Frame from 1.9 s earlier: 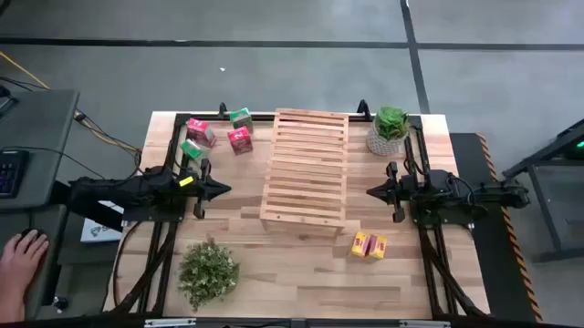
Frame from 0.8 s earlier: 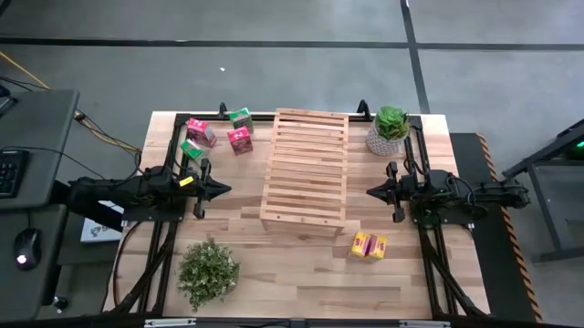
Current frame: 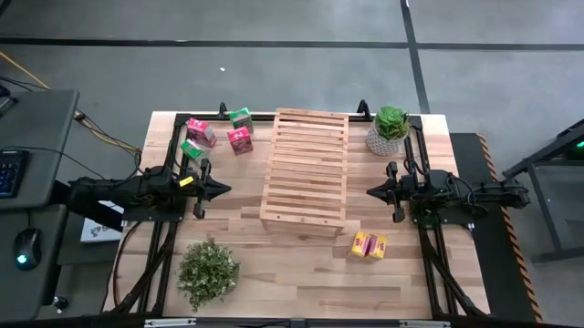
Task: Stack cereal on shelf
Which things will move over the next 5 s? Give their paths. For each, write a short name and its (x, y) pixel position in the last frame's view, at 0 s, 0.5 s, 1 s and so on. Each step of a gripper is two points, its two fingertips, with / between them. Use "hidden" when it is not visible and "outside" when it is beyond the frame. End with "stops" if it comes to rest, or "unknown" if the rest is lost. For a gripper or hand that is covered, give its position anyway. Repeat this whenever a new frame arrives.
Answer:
robot's right gripper: (367, 192)/(367, 192) (367, 192)/(367, 192) (367, 192)/(367, 192) (367, 192)/(367, 192) (367, 192)/(367, 192) (367, 192)/(367, 192) (409, 141)/(409, 141) (376, 128)/(376, 126) (379, 216)/(392, 215) (380, 239)/(397, 241) (372, 244)/(387, 247)

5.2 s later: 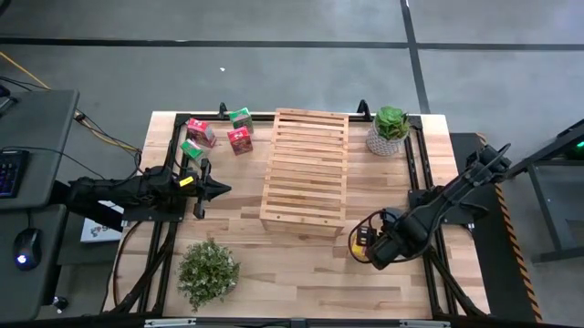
yellow cereal box: (376, 247) (376, 247) (378, 243) (379, 208) (349, 120) (346, 111) (337, 118) stops
robot's right gripper: (372, 243)/(387, 246) (368, 247)/(383, 250) (379, 249)/(388, 250) (383, 201)/(388, 201) (350, 122)/(357, 121) (340, 111)/(348, 111) (334, 118)/(341, 118) (332, 121)/(339, 121) stops

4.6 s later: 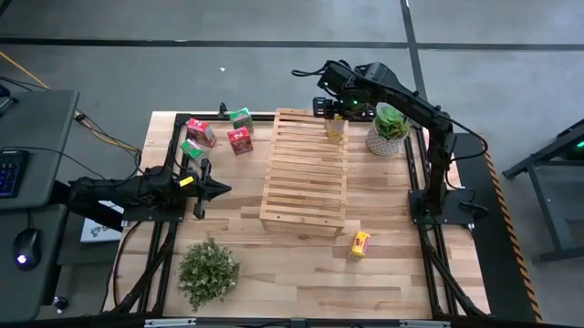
robot's left gripper: (231, 189)/(231, 189) (231, 189)/(231, 189) (231, 189)/(231, 189) (231, 189)/(231, 189) (231, 189)/(231, 189) (209, 156)/(209, 156) (230, 139)/(236, 145) (230, 136)/(241, 144) (230, 127)/(239, 137) stops
robot's right gripper: (328, 118)/(342, 118) (330, 120)/(344, 121) (332, 121)/(345, 122) (331, 153)/(340, 145) (373, 186)/(384, 179) (365, 176)/(374, 174) (367, 175)/(375, 169) (370, 175)/(377, 168) (369, 168)/(377, 162) (369, 167)/(377, 162) (365, 170)/(374, 164)

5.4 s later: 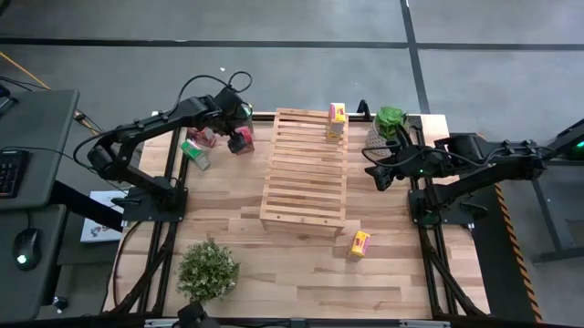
pink cereal box: (240, 141) (242, 140) (242, 140) (243, 134) (260, 119) (311, 157) (322, 161) (323, 154) stops
robot's left gripper: (234, 126)/(241, 139) (234, 132)/(241, 144) (233, 136)/(239, 147) (231, 131)/(235, 138) (249, 113)/(252, 124) (304, 150)/(303, 162) (315, 154)/(315, 165) (316, 145)/(317, 158) (320, 136)/(321, 153) (290, 113)/(293, 125) (291, 140)/(291, 140)
robot's right gripper: (365, 170)/(374, 164) (365, 170)/(374, 164) (365, 170)/(374, 164) (365, 170)/(374, 164) (365, 168)/(374, 162) (363, 166)/(372, 161) (356, 158)/(364, 153) (356, 157)/(364, 152) (356, 156)/(364, 152) (347, 158)/(356, 151) (358, 154)/(358, 154)

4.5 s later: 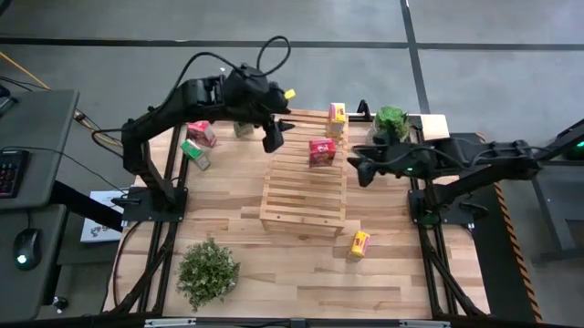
robot's left gripper: (290, 113)/(293, 125) (291, 140)/(291, 140) (305, 156)/(305, 156) (311, 153)/(311, 153) (311, 140)/(311, 140) (311, 137)/(311, 137) (288, 120)/(288, 120) (307, 155)/(307, 155) (313, 150)/(313, 150) (315, 150)/(315, 150) (317, 147)/(317, 147)
robot's right gripper: (347, 158)/(356, 151) (358, 154)/(358, 154) (344, 147)/(344, 147) (337, 144)/(337, 144) (334, 152)/(334, 152) (330, 153)/(330, 153) (337, 151)/(337, 151) (338, 140)/(338, 140) (331, 152)/(331, 152) (333, 155)/(333, 155) (342, 152)/(342, 152)

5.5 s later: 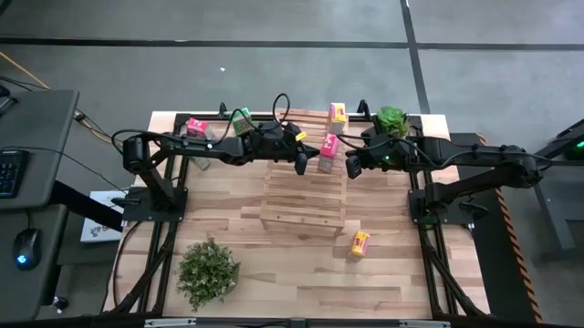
robot's left gripper: (320, 153)/(320, 153) (321, 160)/(321, 160) (294, 138)/(294, 138) (241, 122)/(244, 128) (199, 138)/(215, 148) (181, 140)/(200, 136) (185, 149)/(201, 139) (187, 154)/(202, 144) (187, 156)/(203, 146) (189, 155)/(201, 146) (194, 148)/(201, 144)
robot's right gripper: (345, 154)/(345, 154) (345, 154)/(345, 154) (359, 147)/(359, 147) (362, 137)/(362, 137) stops

